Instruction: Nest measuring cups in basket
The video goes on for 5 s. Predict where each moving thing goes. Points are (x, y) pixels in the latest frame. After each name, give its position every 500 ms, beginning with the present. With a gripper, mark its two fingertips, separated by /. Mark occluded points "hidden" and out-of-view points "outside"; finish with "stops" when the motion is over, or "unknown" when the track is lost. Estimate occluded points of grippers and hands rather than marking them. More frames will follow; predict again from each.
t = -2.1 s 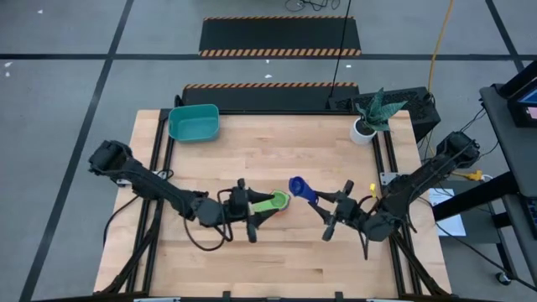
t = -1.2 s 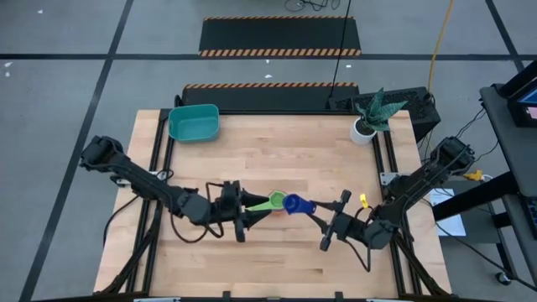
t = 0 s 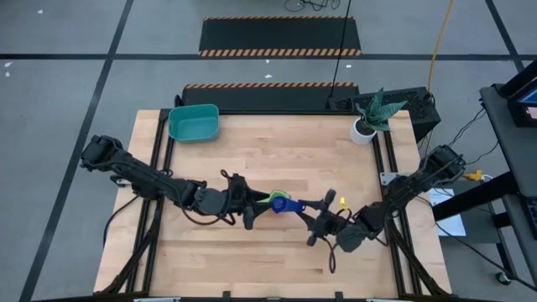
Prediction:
robot's left gripper: (270, 196)/(274, 204) (270, 198)/(274, 206) (271, 200)/(272, 204) (271, 200)/(271, 201) (271, 201)/(271, 202) (271, 200)/(272, 201) (271, 199)/(272, 202) (272, 199)/(272, 200) (272, 201)/(272, 201) (273, 207)/(273, 207) (270, 211)/(270, 211)
robot's right gripper: (295, 209)/(298, 202) (295, 209)/(299, 201) (295, 208)/(299, 200) (295, 208)/(299, 200) (295, 208)/(299, 200) (295, 208)/(299, 200) (295, 208)/(299, 200) (295, 208)/(299, 200) (294, 214)/(299, 201) (297, 225)/(300, 208) (296, 232)/(298, 215)

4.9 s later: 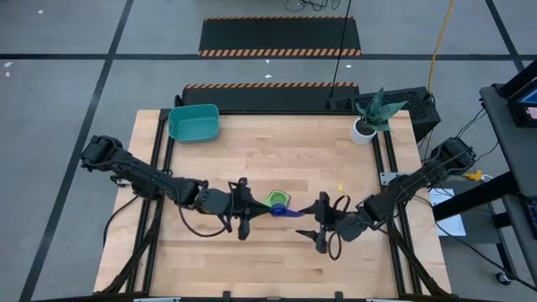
blue measuring cup: (284, 211) (284, 217) (284, 218) (285, 219) (288, 217) (303, 216) (313, 220) (311, 230) (307, 229) (305, 227) (302, 223)
robot's left gripper: (271, 209)/(271, 209) (270, 215)/(270, 215) (267, 218)/(267, 218) (271, 217)/(271, 218) (273, 213)/(273, 218) (269, 205)/(268, 221) (280, 214)/(279, 231) (292, 230)/(291, 243) (298, 230)/(297, 240) (300, 227)/(299, 236) (299, 232)/(299, 233)
robot's right gripper: (296, 230)/(298, 213) (292, 227)/(295, 211) (285, 224)/(287, 209) (285, 223)/(286, 217) (286, 220)/(286, 219) (303, 219)/(303, 219) (308, 224)/(308, 224) (300, 234)/(300, 234) (297, 232)/(297, 232) stops

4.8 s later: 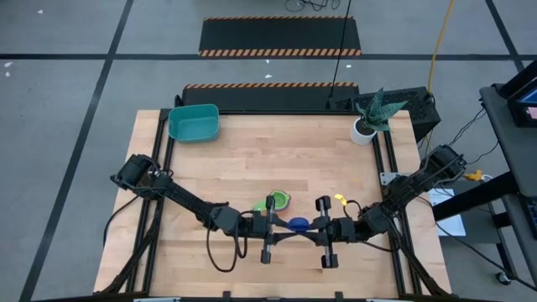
blue measuring cup: (305, 226) (296, 216) (287, 224) (277, 231) (272, 235) (273, 232) (274, 230) (276, 227) (276, 224) (272, 223) (271, 224)
robot's left gripper: (299, 229)/(299, 235) (291, 228)/(291, 228) (260, 231)/(260, 232) (253, 240)/(253, 240) (254, 241)/(253, 242) (254, 240)/(254, 240) (255, 238)/(255, 238) (261, 235)/(261, 238) (256, 218)/(255, 234) (247, 248)/(244, 257) (248, 238)/(246, 240)
robot's right gripper: (296, 231)/(296, 231) (297, 233)/(297, 228) (300, 225)/(301, 215) (293, 230)/(293, 221) (289, 235)/(288, 226) (289, 234)/(288, 225) (288, 229)/(288, 226) (287, 226)/(287, 226) (292, 224)/(292, 224) stops

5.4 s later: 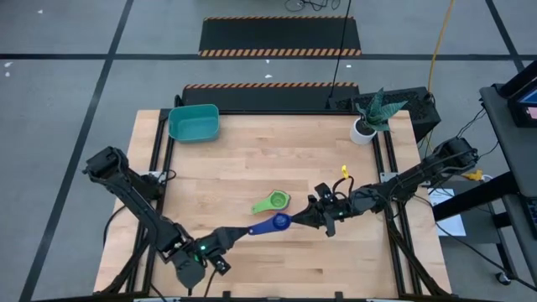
blue measuring cup: (272, 224) (273, 224) (272, 226) (273, 223) (260, 232) (256, 222) (262, 208) (268, 202) stops
robot's left gripper: (251, 230)/(249, 231) (253, 227)/(251, 227) (253, 232)/(253, 232) (253, 232)/(253, 232) (250, 236)/(250, 236) (247, 224)/(247, 224) (253, 213)/(253, 213) (262, 204)/(262, 204) (264, 201)/(264, 202) (263, 201)/(262, 203) (262, 199)/(260, 206)
robot's right gripper: (290, 219)/(290, 219) (290, 220)/(290, 220) (290, 220)/(290, 220) (290, 218)/(289, 216) (291, 218)/(290, 212) (294, 212)/(295, 206) stops

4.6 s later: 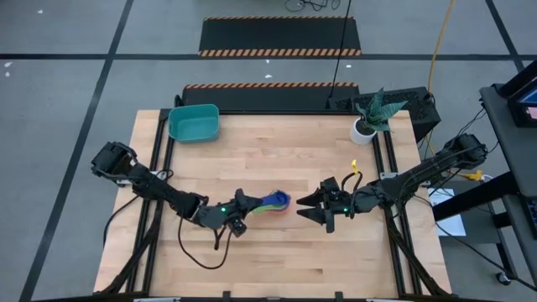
robot's left gripper: (263, 201)/(261, 203) (262, 199)/(259, 207) (258, 202)/(255, 213) (249, 199)/(247, 212) (247, 201)/(252, 216) (252, 198)/(257, 213) (256, 195)/(262, 215) (258, 201)/(263, 214) (259, 206)/(261, 212) (256, 204)/(258, 211) (250, 201)/(252, 208)
robot's right gripper: (296, 211)/(296, 202) (296, 211)/(296, 202) (296, 211)/(296, 201) (298, 216)/(297, 205) (300, 222)/(298, 209) stops

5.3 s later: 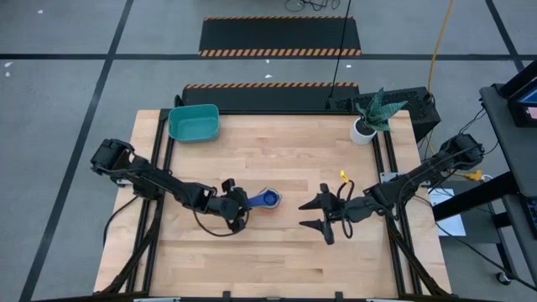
blue measuring cup: (261, 200) (259, 193) (258, 187) (245, 174) (229, 159) (217, 145) (206, 132) (195, 118) (204, 124) (212, 128) (216, 128)
green measuring cup: (262, 200) (260, 194) (259, 188) (246, 175) (230, 160) (217, 146) (206, 133) (196, 119) (204, 125) (213, 129) (217, 129)
gray measuring cup: (263, 200) (262, 194) (260, 188) (248, 175) (232, 160) (219, 146) (208, 133) (196, 120) (205, 126) (213, 130) (218, 131)
orange measuring cup: (264, 202) (263, 195) (261, 188) (248, 176) (233, 162) (220, 148) (209, 135) (198, 122) (207, 128) (215, 133) (219, 134)
teal plastic basket: (194, 122) (194, 122) (194, 122) (194, 122) (194, 122) (194, 122) (194, 122) (194, 122) (198, 123) (204, 124) (211, 128)
robot's left gripper: (250, 201)/(251, 208) (248, 197)/(250, 204) (247, 188)/(248, 196) (236, 174)/(237, 182) (220, 162)/(222, 169) (205, 145)/(208, 152) (194, 132)/(199, 137) (188, 128)/(194, 131) (191, 129)/(197, 132) (205, 137)/(210, 140) (212, 139)/(216, 143)

